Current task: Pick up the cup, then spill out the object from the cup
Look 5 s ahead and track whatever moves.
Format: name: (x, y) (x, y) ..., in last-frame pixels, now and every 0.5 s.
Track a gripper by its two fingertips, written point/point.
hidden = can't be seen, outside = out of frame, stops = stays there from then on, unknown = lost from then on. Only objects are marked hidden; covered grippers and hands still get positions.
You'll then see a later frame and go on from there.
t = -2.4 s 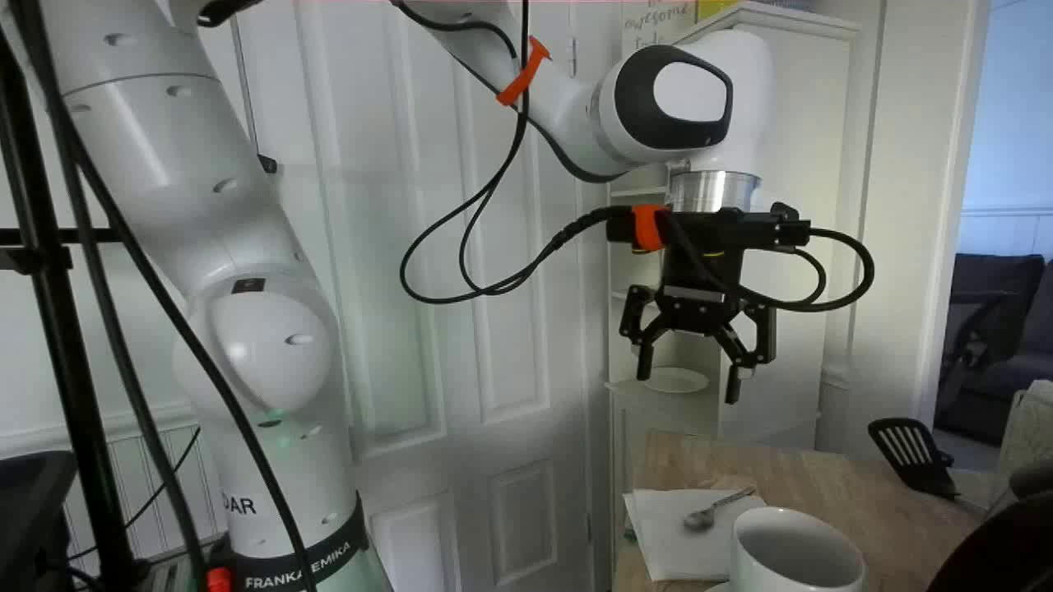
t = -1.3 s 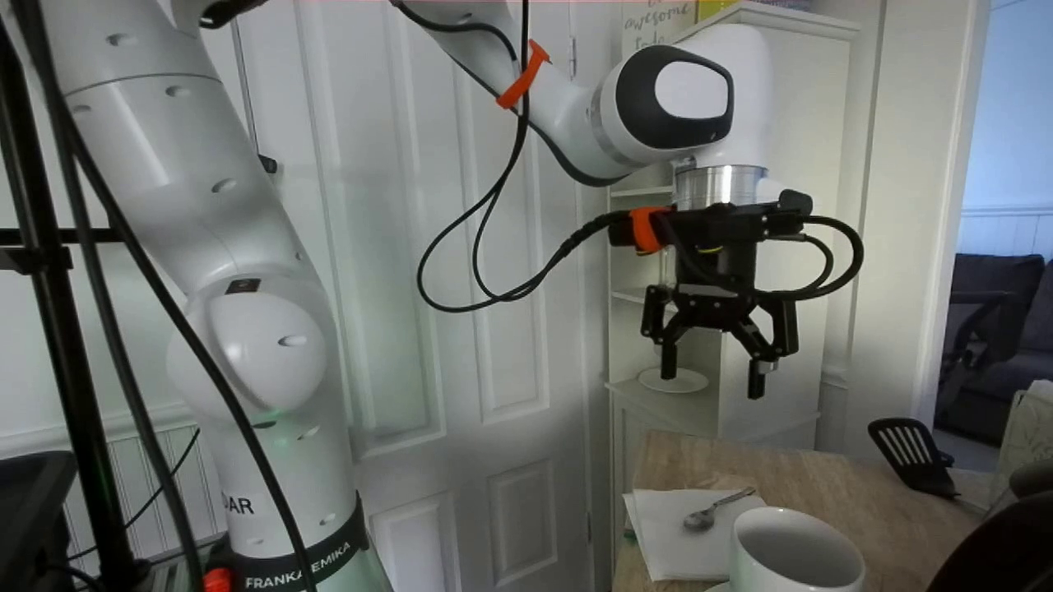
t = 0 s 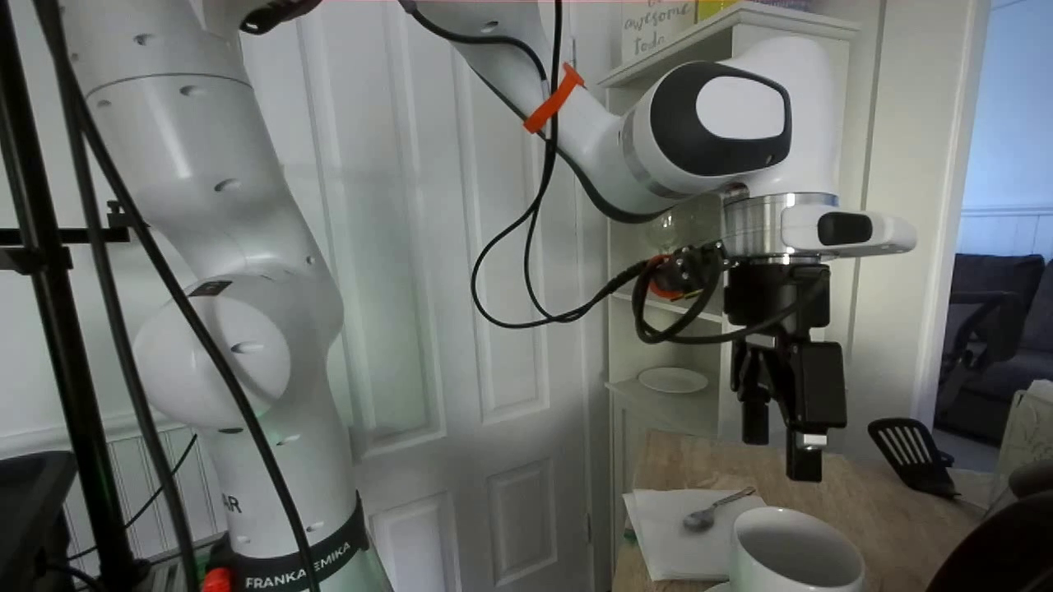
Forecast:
white mug: (796, 577) (796, 577) (796, 577) (796, 577) (795, 579) (791, 577) (800, 544) (793, 497) (779, 444) (774, 416) (734, 408)
gripper: (805, 477)/(760, 445) (761, 480)/(737, 442) (793, 499)/(781, 454) (803, 534)/(805, 487) (800, 563)/(809, 531) (801, 563)/(803, 557) (805, 537)/(807, 532) (792, 456)/(791, 452) (775, 405)/(775, 400) (790, 381)/(791, 374) (727, 389)/(730, 383)

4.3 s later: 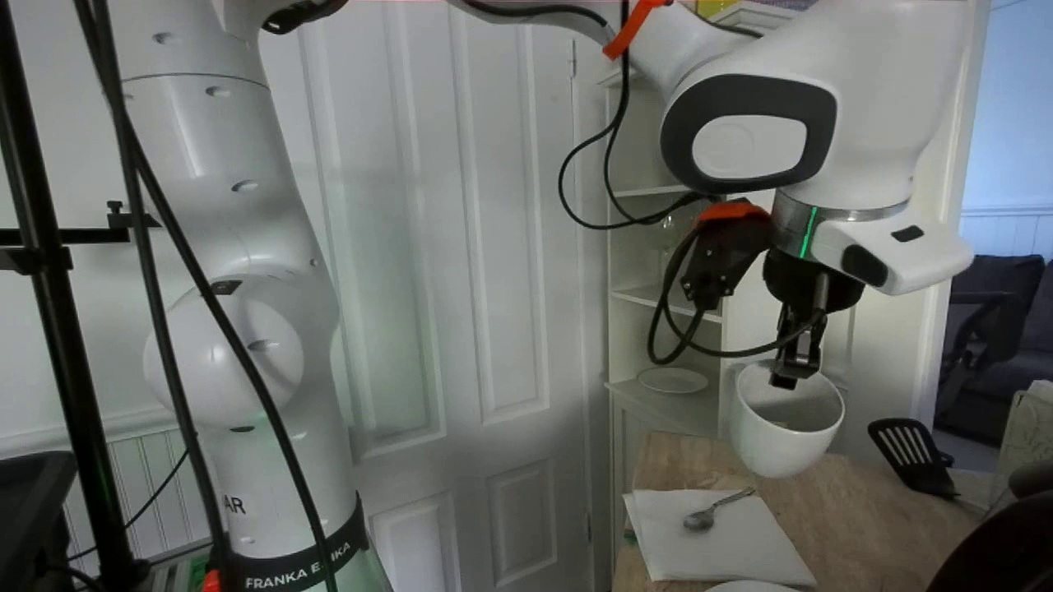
white mug: (785, 419) (752, 409) (694, 410) (680, 418) (696, 419) (706, 387) (703, 364) (699, 343) (699, 329) (701, 327) (682, 343)
blue and green toy: hidden (732, 419) hidden hidden hidden (705, 404) (703, 382) (702, 359) (734, 457) (843, 581) (851, 589)
gripper: (783, 387)/(783, 381) (763, 383)/(765, 376) (685, 394)/(688, 389) (696, 413)/(698, 407) (712, 405)/(715, 398) (720, 370)/(722, 363) (718, 343)/(721, 336) (713, 327)/(716, 320) (713, 313)/(716, 306) (715, 314)/(718, 307) (695, 326)/(698, 319)

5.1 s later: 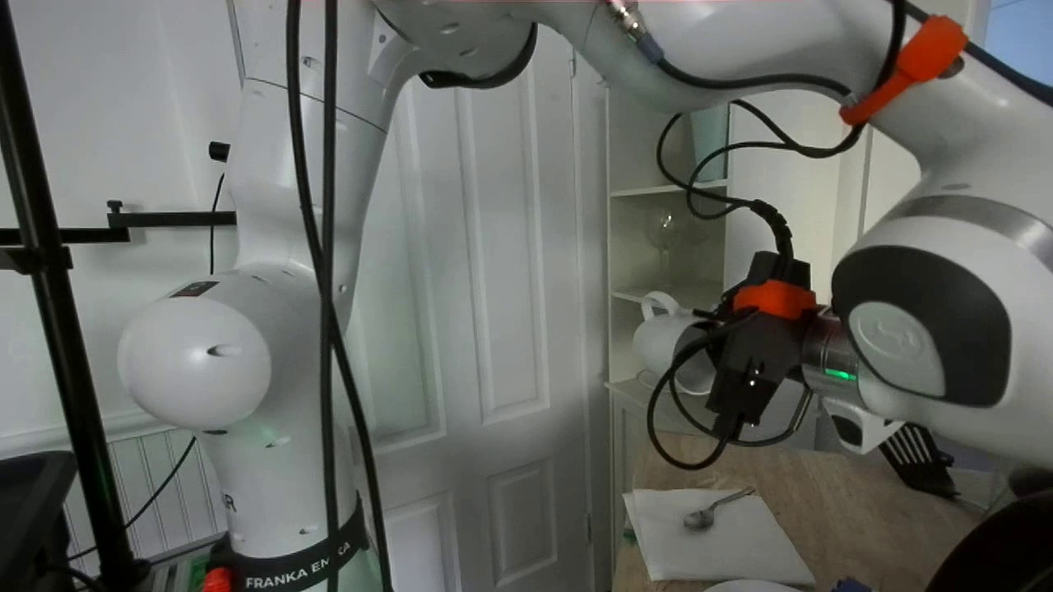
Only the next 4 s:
white mug: (680, 345) (682, 354) (719, 376) (760, 402) (793, 432) (817, 458) stops
gripper: (692, 327)/(694, 320) (684, 332)/(683, 325) (704, 351)/(700, 346) (746, 368)/(741, 364) (769, 401)/(763, 397) (792, 427)/(785, 424) (799, 434)/(788, 429) (817, 433)/(771, 413) (828, 382)/(764, 354)

